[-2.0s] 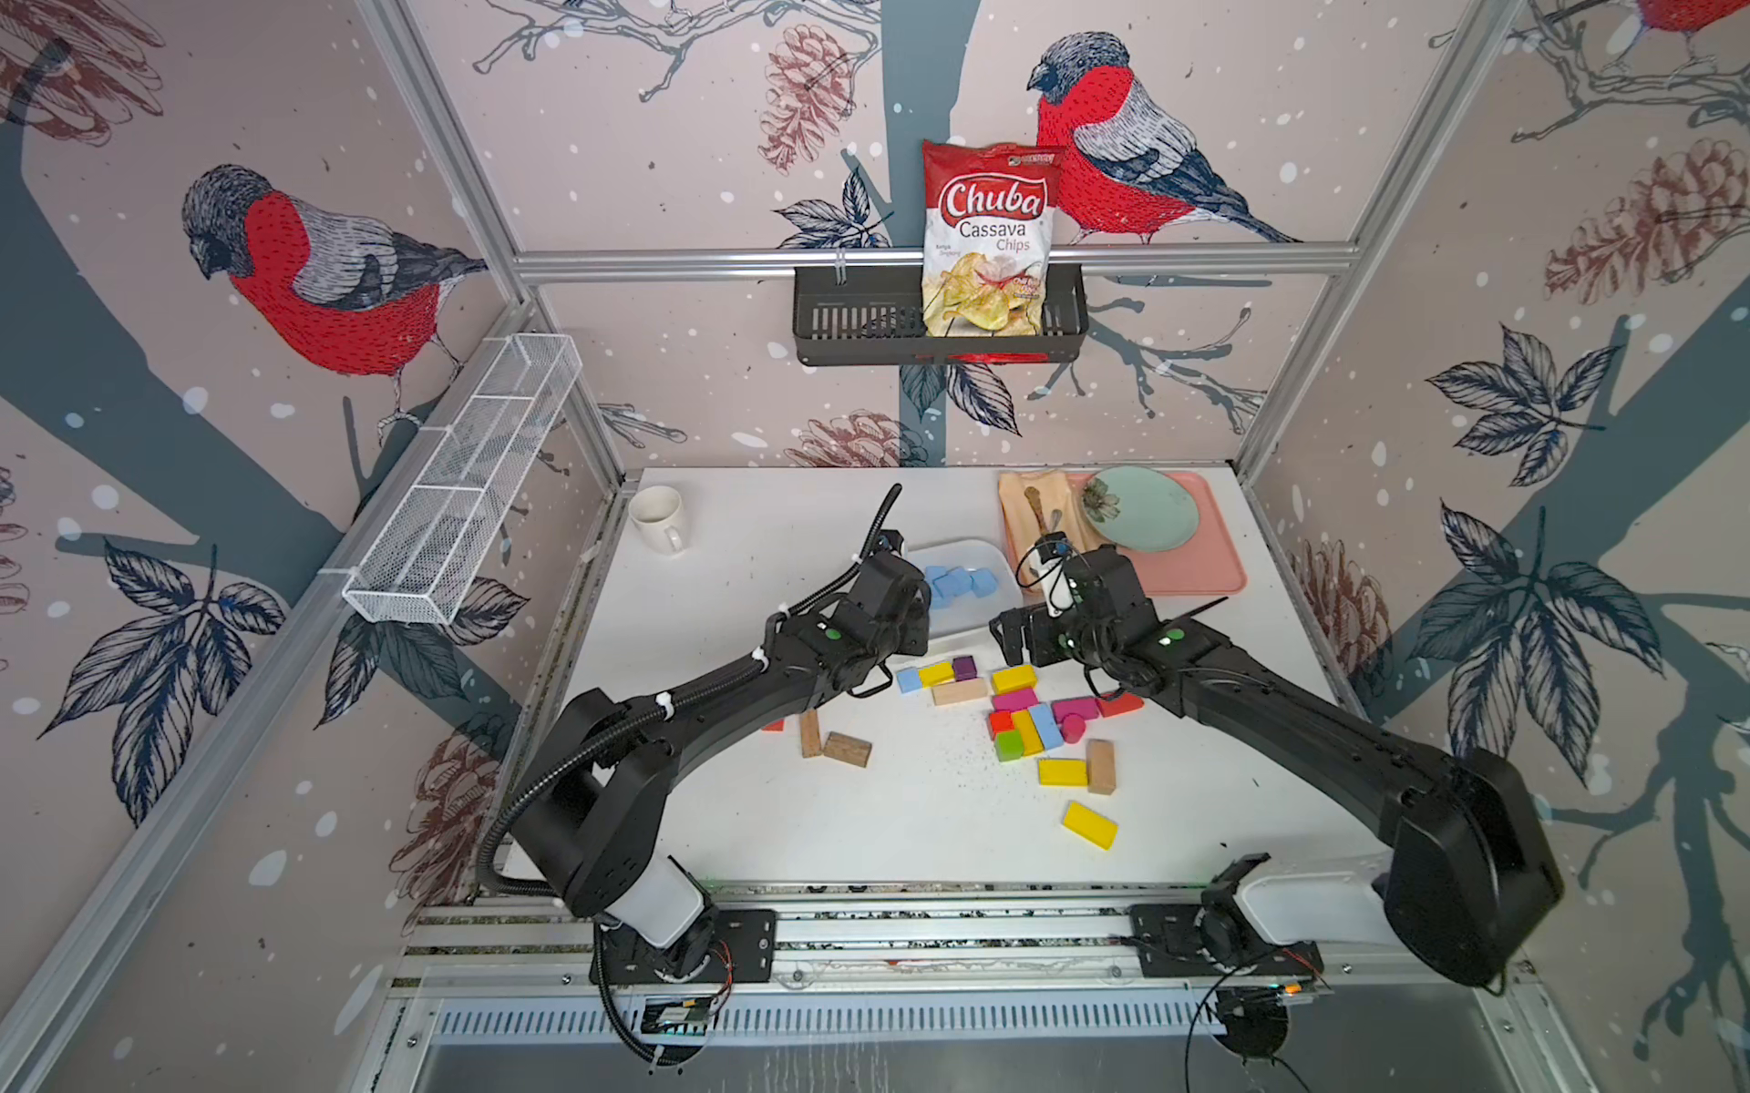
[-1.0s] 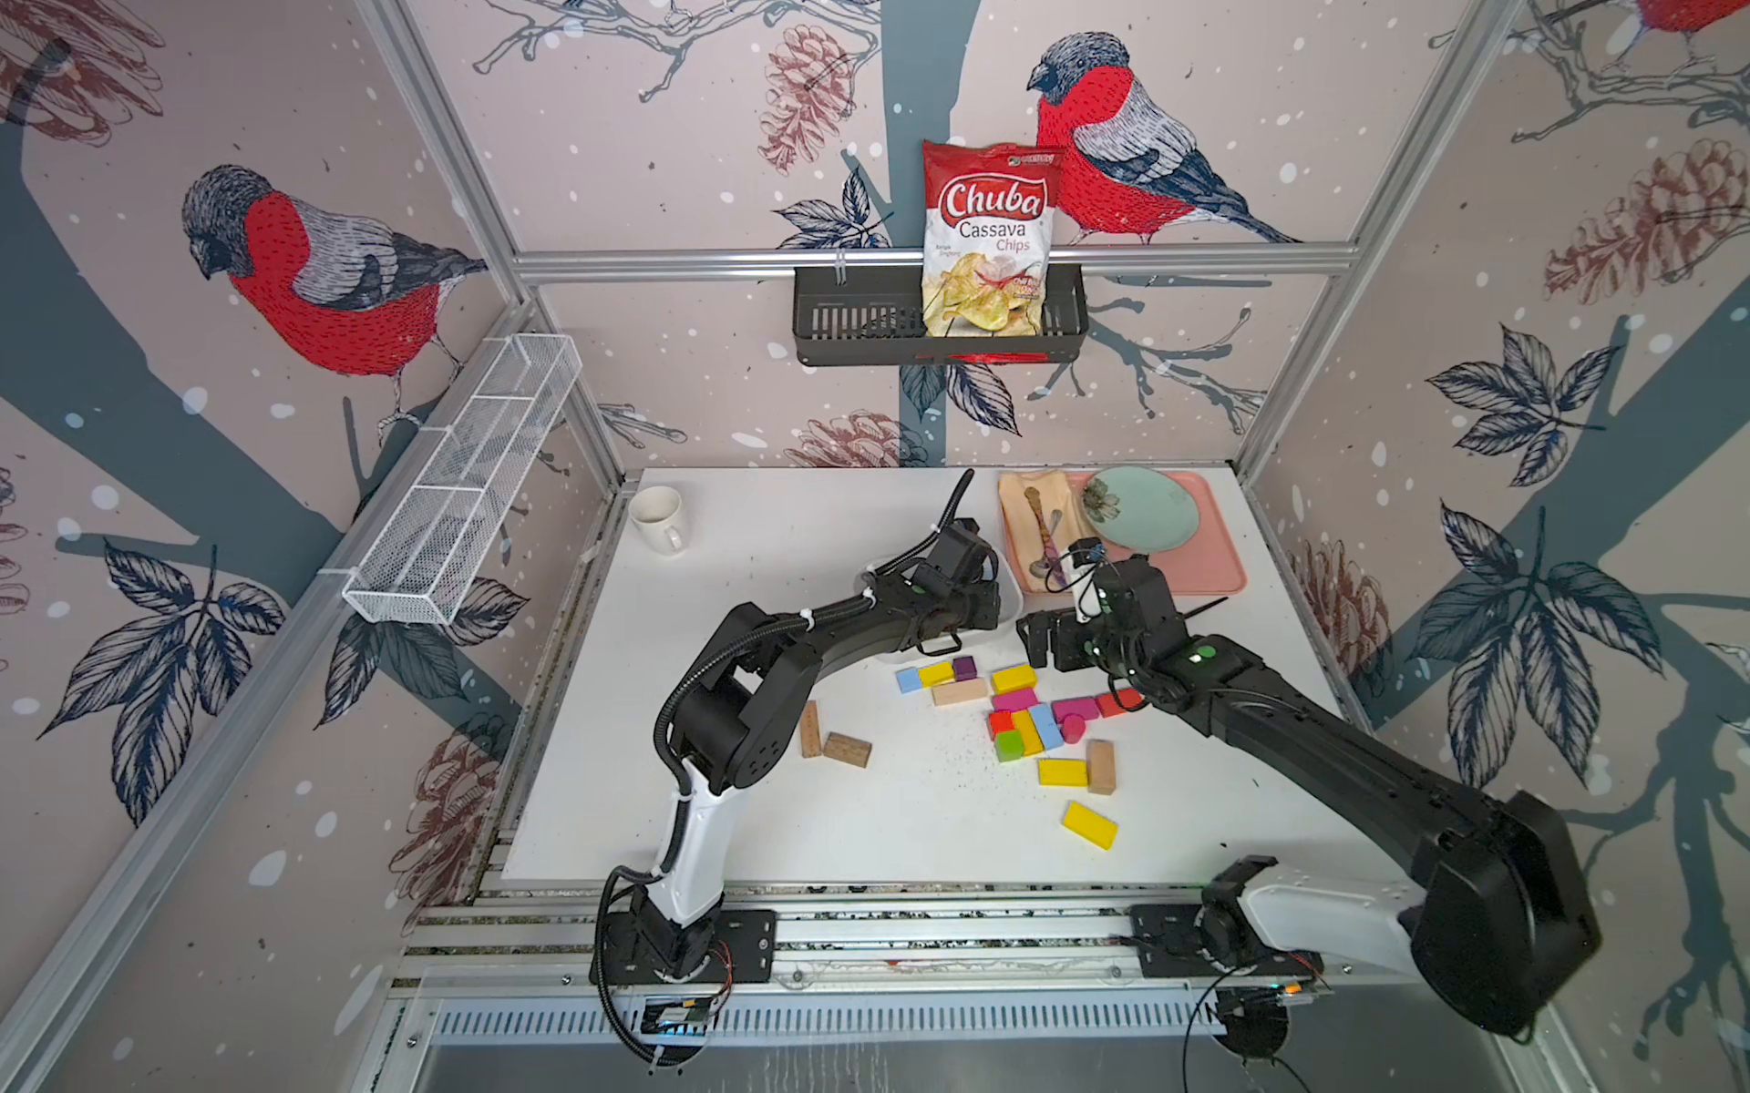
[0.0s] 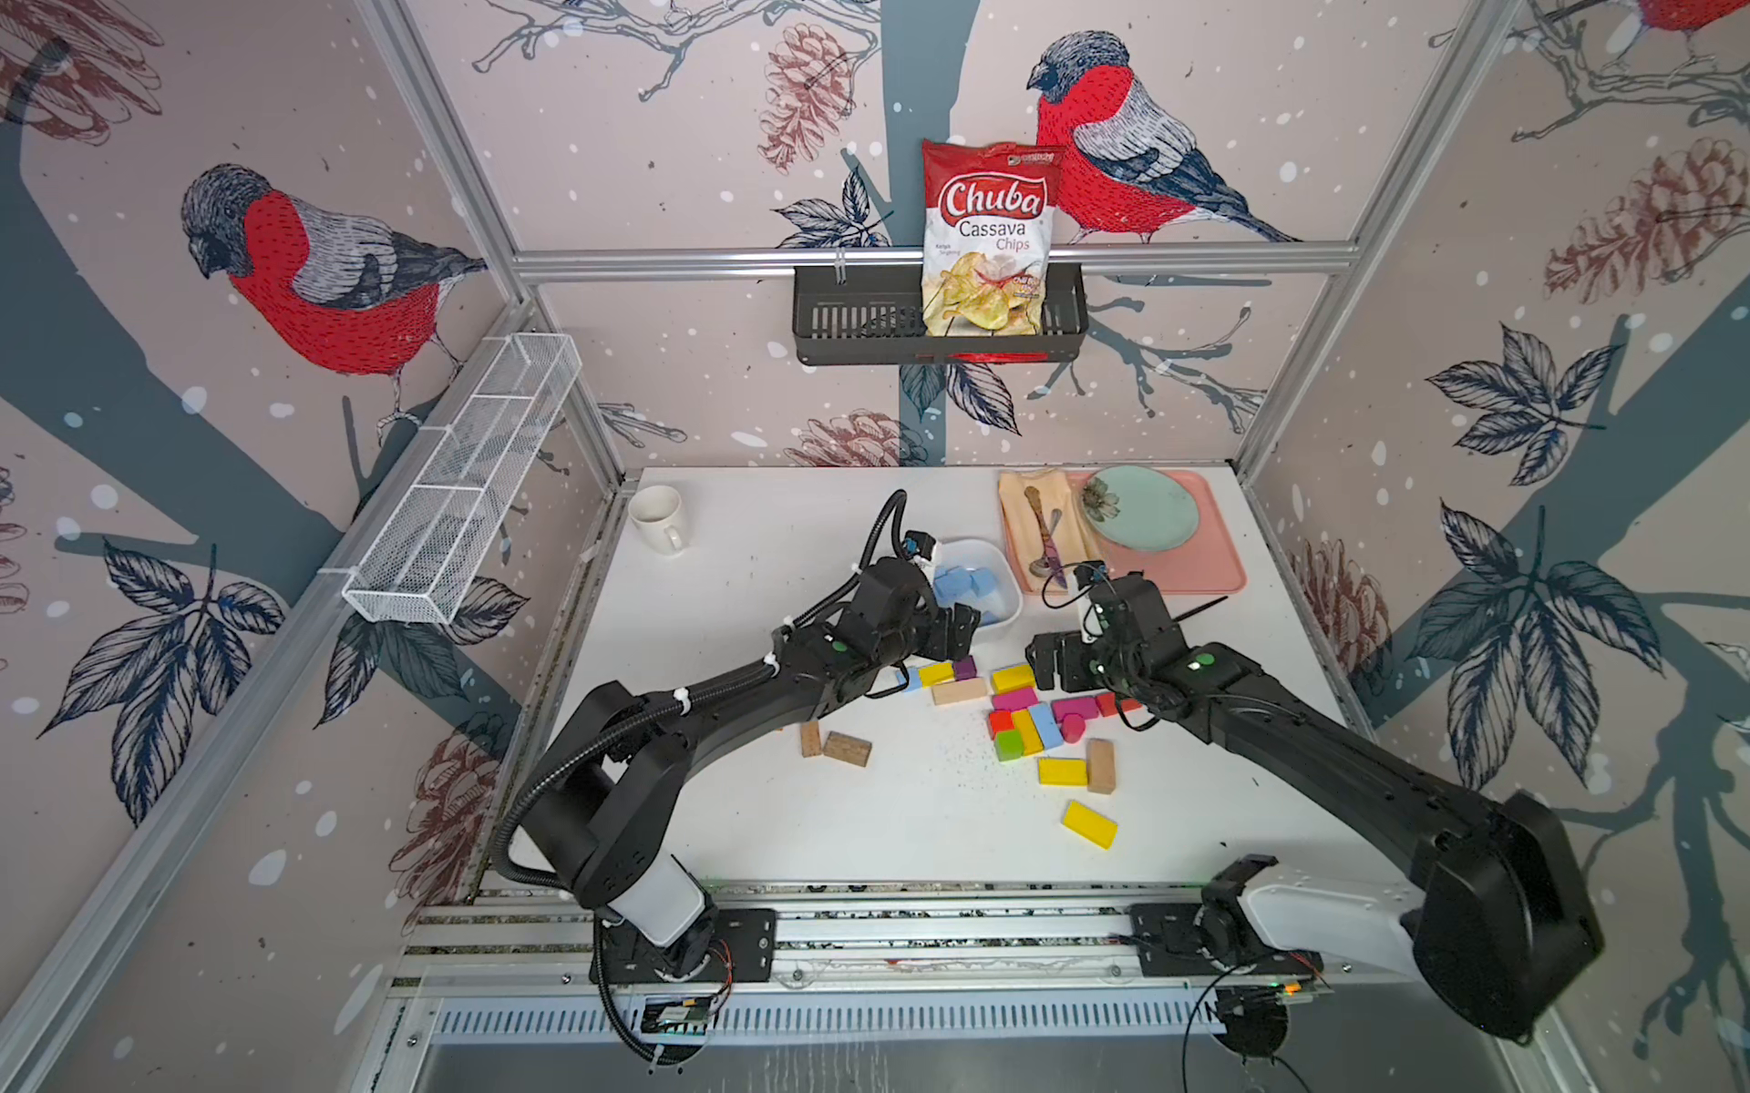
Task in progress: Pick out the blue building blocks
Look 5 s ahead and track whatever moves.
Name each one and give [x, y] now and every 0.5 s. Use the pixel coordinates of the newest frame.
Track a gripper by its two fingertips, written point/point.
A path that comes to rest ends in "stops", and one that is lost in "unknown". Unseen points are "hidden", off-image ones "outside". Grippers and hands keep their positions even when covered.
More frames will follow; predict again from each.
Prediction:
light blue rectangular block: [1045, 724] hidden hidden hidden hidden hidden hidden hidden [949, 607] stops
robot's left gripper: [925, 605]/[978, 617] [918, 606]/[973, 625] [919, 609]/[973, 629] [917, 610]/[972, 630] [917, 612]/[972, 632] [916, 610]/[971, 631] [902, 609]/[958, 627] [888, 609]/[946, 625] stops
robot's right gripper: [1027, 654]/[1091, 647] [1023, 724]/[1064, 717] [1037, 743]/[1068, 741] [1046, 737]/[1070, 736] [1040, 734]/[1063, 733] [1040, 730]/[1057, 729] [1033, 673]/[1051, 671] [993, 604]/[1010, 601] [968, 610]/[984, 606] stops

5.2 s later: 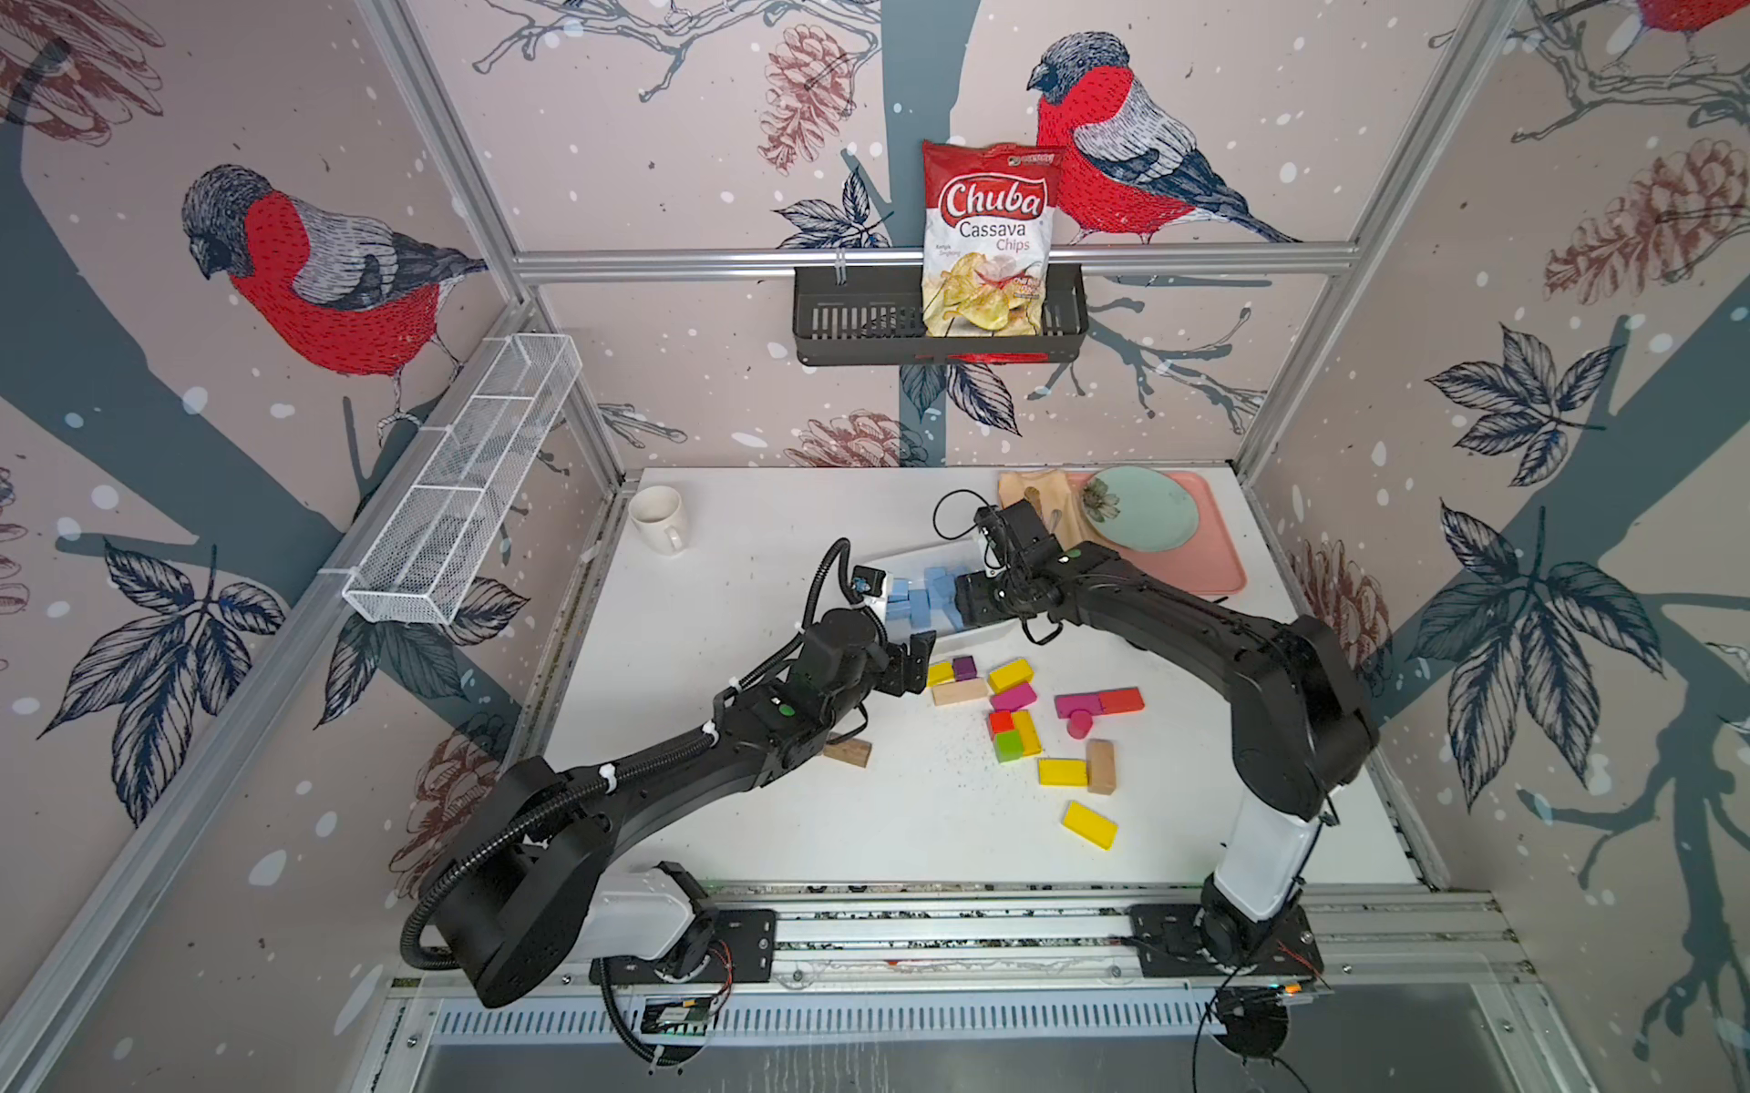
robot's left gripper: [875, 621]/[934, 636] [876, 666]/[933, 678] [874, 684]/[929, 693] [866, 688]/[918, 694] [871, 677]/[923, 682] [875, 674]/[921, 676] [871, 682]/[905, 683] [880, 677]/[910, 678] [885, 675]/[904, 677] [883, 672]/[902, 674] [883, 645]/[902, 645]
robot's right gripper: [956, 603]/[1002, 594] [979, 604]/[1041, 593] [991, 613]/[1053, 603] [991, 613]/[1053, 604] [990, 613]/[1051, 604] [992, 615]/[1053, 607] [991, 615]/[1052, 607] [990, 615]/[1052, 607] [989, 614]/[1049, 606] [970, 633]/[1026, 613] [961, 648]/[1011, 615]

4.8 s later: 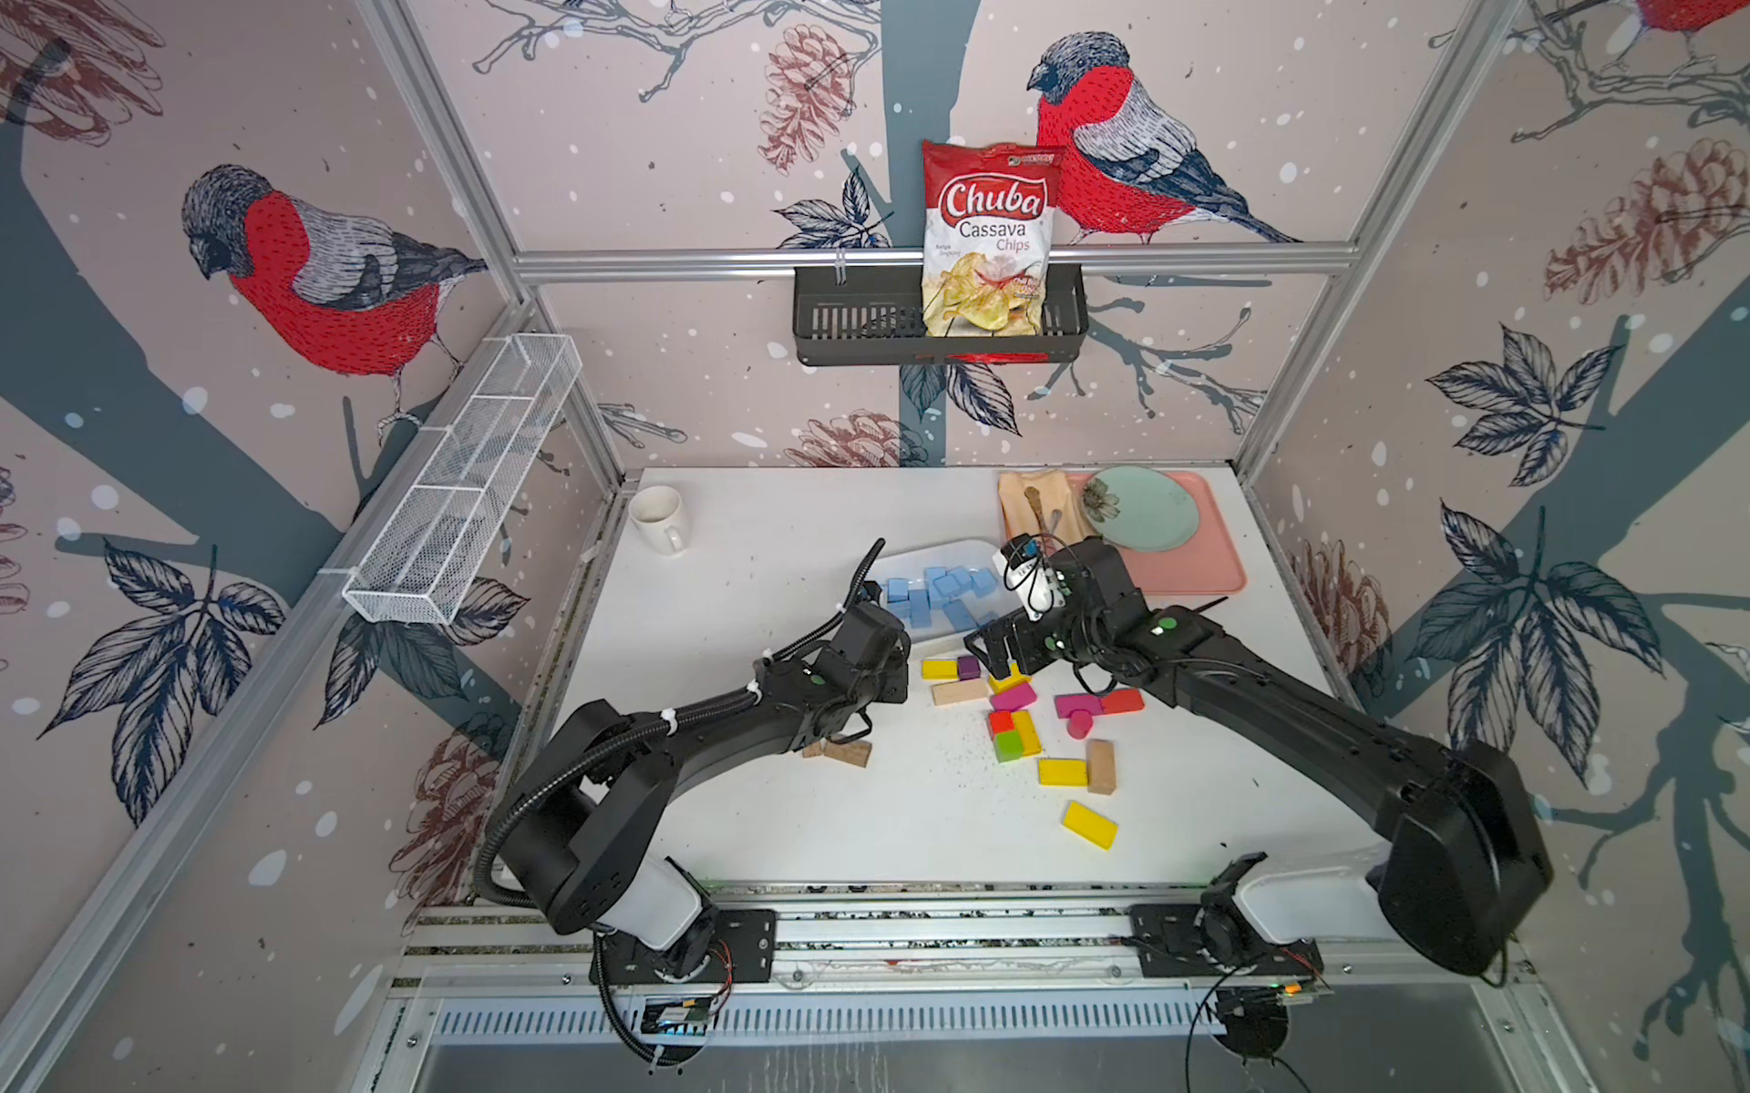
robot's left gripper: [880, 660]/[899, 662] [906, 611]/[926, 612] [934, 579]/[953, 580] [935, 570]/[952, 572] [939, 582]/[956, 584] [954, 598]/[971, 600] [947, 591]/[981, 595] [914, 572]/[969, 579] [823, 582]/[889, 587] [723, 611]/[793, 603] [661, 642]/[730, 625]
robot's right gripper: [967, 643]/[1019, 615] [960, 652]/[1009, 616] [971, 655]/[1022, 618] [976, 655]/[1028, 619] [976, 655]/[1029, 620] [976, 655]/[1029, 620] [977, 654]/[1030, 619] [984, 645]/[1040, 613] [1053, 608]/[1122, 604] [1142, 616]/[1215, 634] [1160, 628]/[1233, 641]

